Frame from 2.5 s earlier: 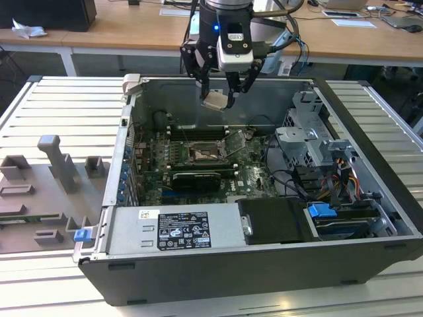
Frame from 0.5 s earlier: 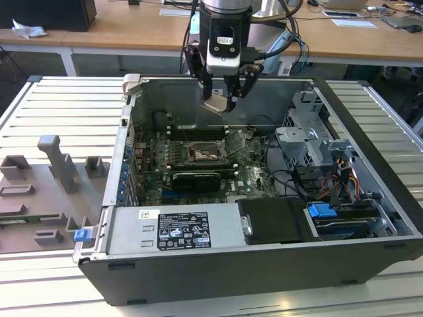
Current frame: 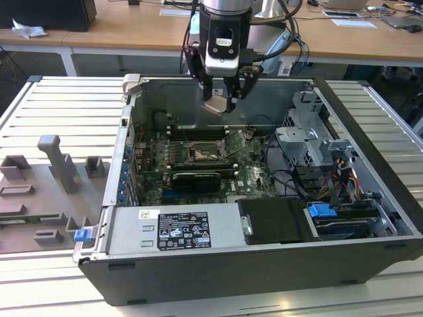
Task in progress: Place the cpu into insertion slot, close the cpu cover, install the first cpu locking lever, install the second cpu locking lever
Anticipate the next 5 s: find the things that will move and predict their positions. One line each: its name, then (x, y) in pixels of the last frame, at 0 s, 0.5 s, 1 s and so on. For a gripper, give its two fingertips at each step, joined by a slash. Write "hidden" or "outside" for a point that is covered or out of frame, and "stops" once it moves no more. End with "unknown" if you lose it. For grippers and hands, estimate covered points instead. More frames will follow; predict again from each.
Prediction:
silver cpu chip: (216, 105) (216, 106) (216, 107) (216, 108) (216, 108) (216, 108) (216, 109) (216, 109) (216, 110) (216, 112) (217, 114)
gripper: (228, 112)/(209, 103) (228, 114)/(209, 105) (228, 114)/(209, 105) (228, 115)/(209, 105) (228, 115)/(210, 105) (228, 116)/(210, 105) (228, 116)/(210, 106) (228, 117)/(211, 106) (228, 118)/(211, 107) (228, 121)/(213, 109) (227, 123)/(214, 110)

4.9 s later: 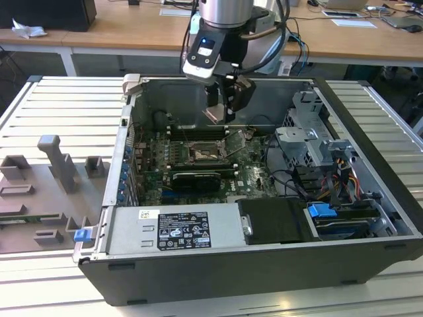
silver cpu chip: (217, 114) (217, 115) (217, 117) (217, 118) (217, 119) (216, 120) stops
gripper: (227, 122)/(214, 110) (227, 124)/(215, 111) (226, 125)/(216, 112) (226, 127)/(215, 113) (226, 128)/(215, 114) (225, 129)/(215, 116) (225, 130)/(214, 117) stops

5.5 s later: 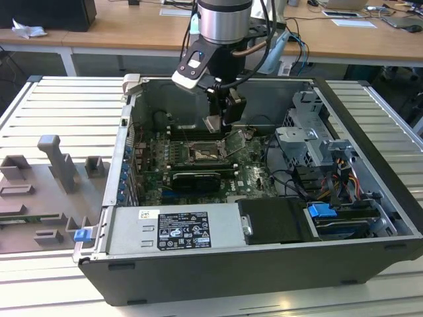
silver cpu chip: (216, 124) (216, 124) (216, 125) (216, 125) (216, 127) (216, 129) (216, 130) (216, 132) (216, 137) (215, 140) (215, 141)
gripper: (224, 133)/(215, 119) (224, 134)/(216, 119) (223, 134)/(216, 120) (223, 135)/(217, 120) (223, 135)/(217, 121) (222, 137)/(218, 122) (222, 138)/(219, 123) (220, 142)/(218, 127) (219, 147)/(217, 132) (218, 151)/(217, 136) (218, 152)/(216, 137)

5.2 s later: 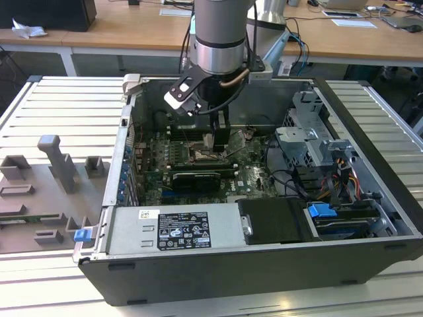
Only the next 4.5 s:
gripper: (218, 152)/(216, 137) (218, 152)/(215, 138) (217, 153)/(214, 138) (217, 153)/(213, 138) (216, 153)/(213, 139) (216, 154)/(213, 139) (214, 153)/(212, 139) (214, 154)/(211, 139) (213, 153)/(210, 139) (210, 154)/(208, 140)

